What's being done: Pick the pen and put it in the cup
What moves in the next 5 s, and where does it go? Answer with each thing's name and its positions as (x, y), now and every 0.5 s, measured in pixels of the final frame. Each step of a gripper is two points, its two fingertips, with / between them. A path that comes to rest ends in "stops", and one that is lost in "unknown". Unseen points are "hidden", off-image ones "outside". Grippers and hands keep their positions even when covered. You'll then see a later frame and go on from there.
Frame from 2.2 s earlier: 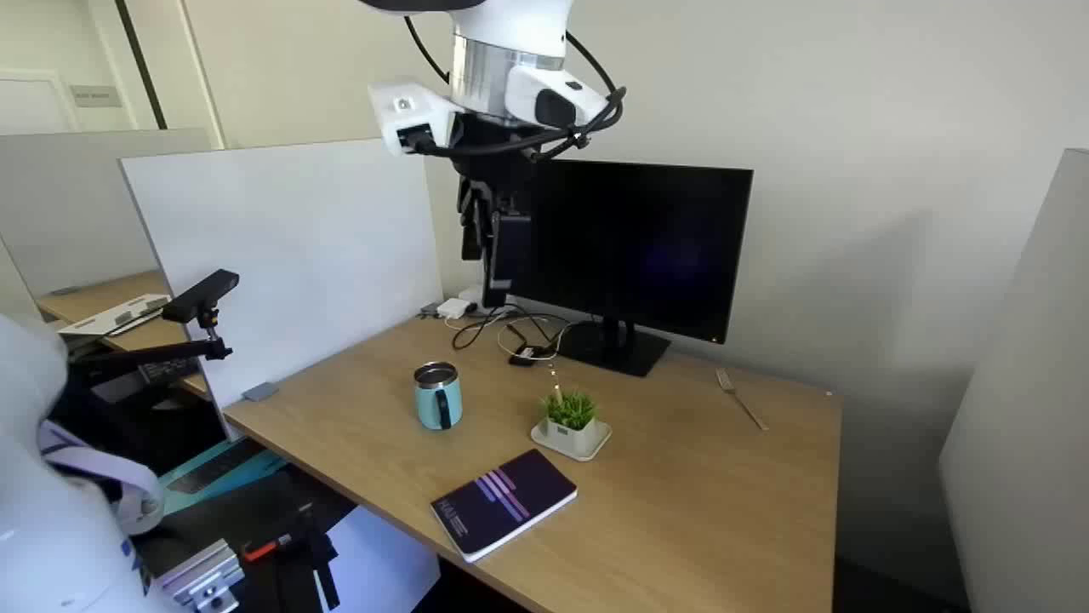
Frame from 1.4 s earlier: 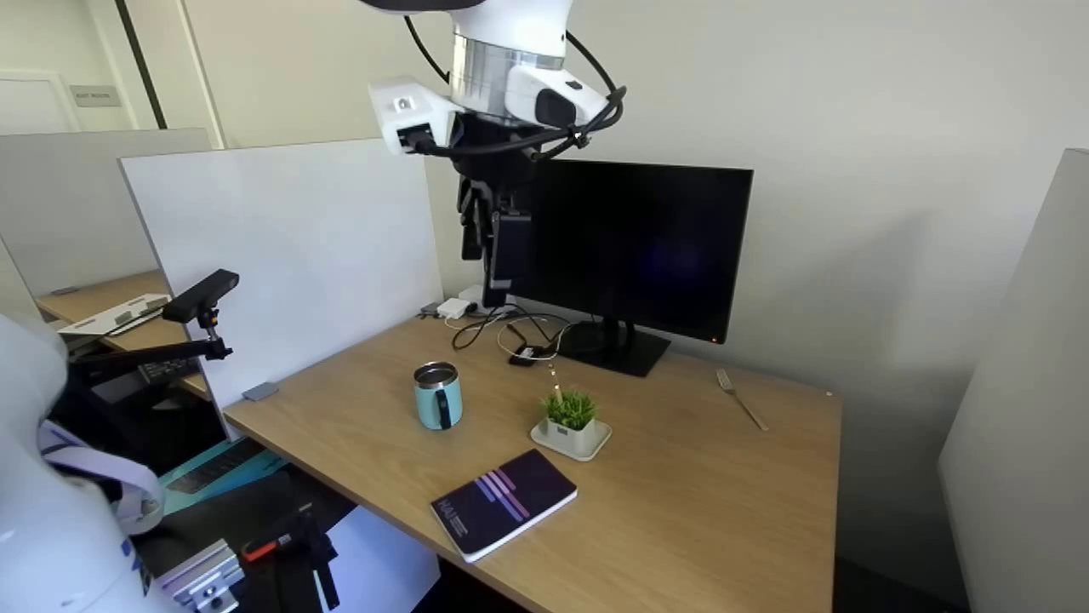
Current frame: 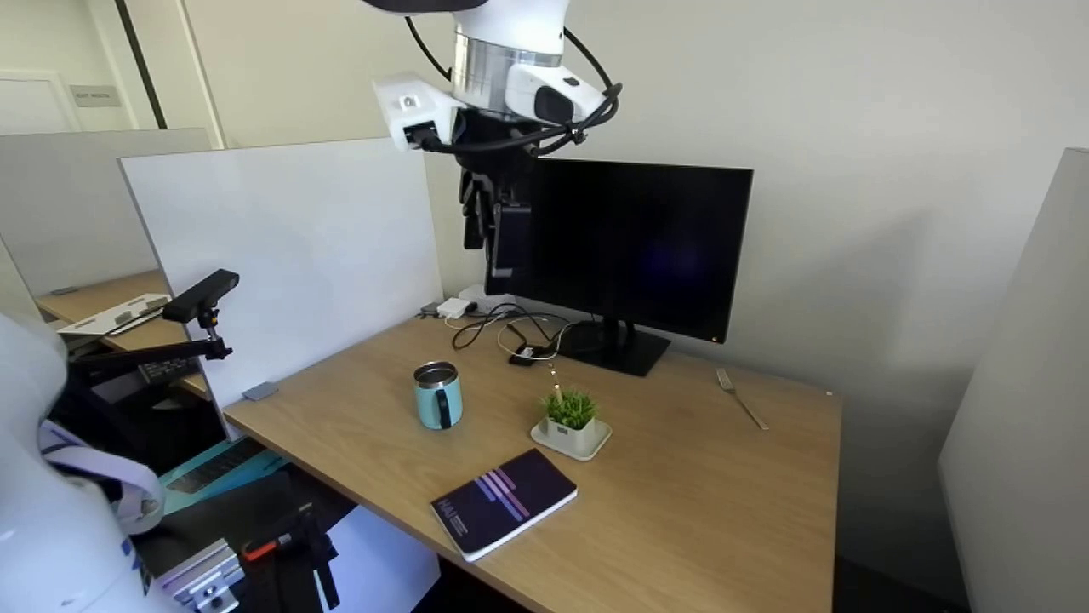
gripper: (498, 294)/(475, 253) (554, 279)/(541, 243) (600, 327)/(601, 293) (579, 352)/(588, 322) (561, 357)/(570, 330) (546, 360)/(554, 334) (527, 380)/(532, 351) (527, 388)/(529, 358) (539, 396)/(541, 366) (541, 411)/(542, 383) (542, 400)/(542, 388)

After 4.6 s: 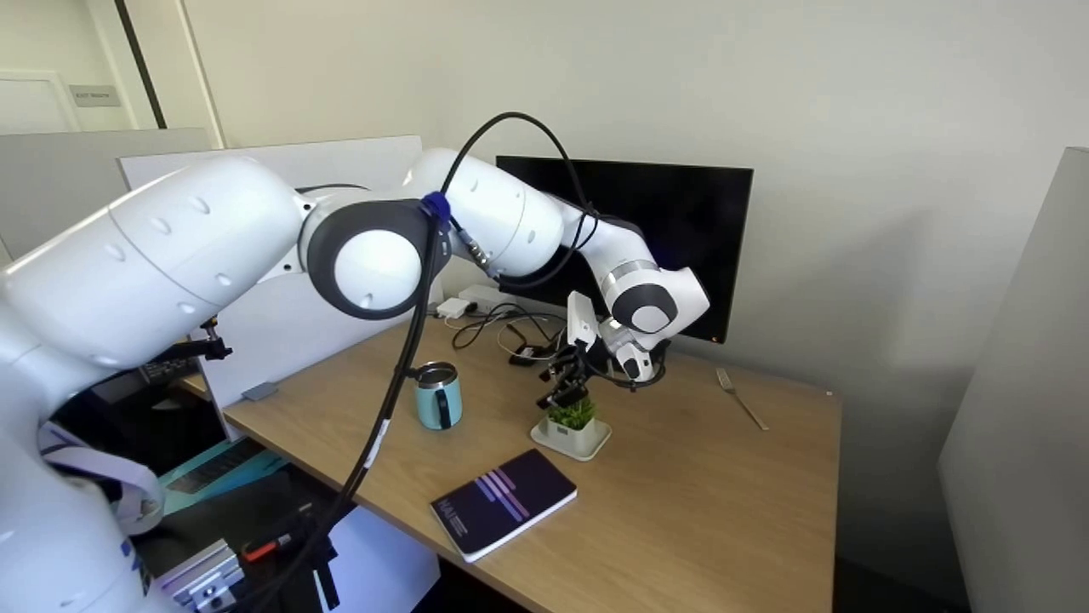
thin beige pen: (558, 393) (559, 394) (578, 354) (574, 288) (569, 222) (506, 248) (462, 283) (459, 315) (444, 319) (420, 312) (418, 320)
gripper: (540, 409)/(542, 383) (543, 398)/(543, 389) (563, 356)/(563, 351) (577, 267)/(574, 263) (555, 220)/(551, 216) (474, 254)/(471, 250) (438, 283)/(434, 279) (438, 319)/(435, 315) (431, 321)/(428, 318) (399, 301)/(397, 298) (400, 314)/(397, 310)

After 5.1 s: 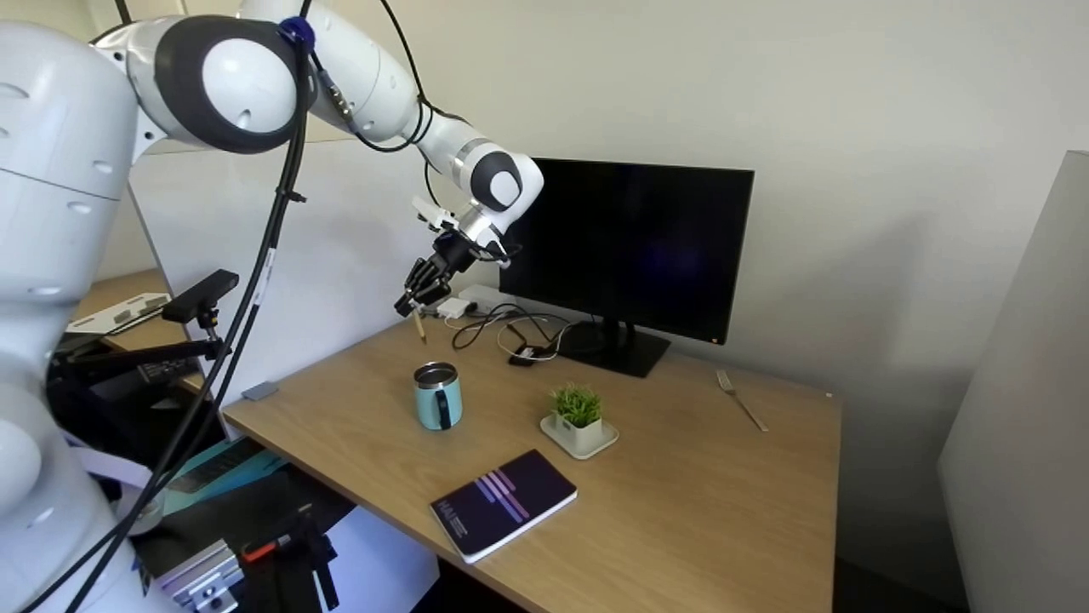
thin beige pen: (419, 324) (431, 338) (430, 347) (426, 357) (422, 370) (425, 376) (432, 381) stops
gripper: (402, 316)/(400, 313) (415, 329)/(412, 325) (418, 351)/(416, 347) (413, 356)/(411, 352) (407, 366)/(405, 362) (412, 372)/(409, 368) (422, 390)/(418, 386) (432, 392)/(418, 376) (455, 365)/(432, 345) (493, 307)/(468, 289) (500, 251)/(474, 233)

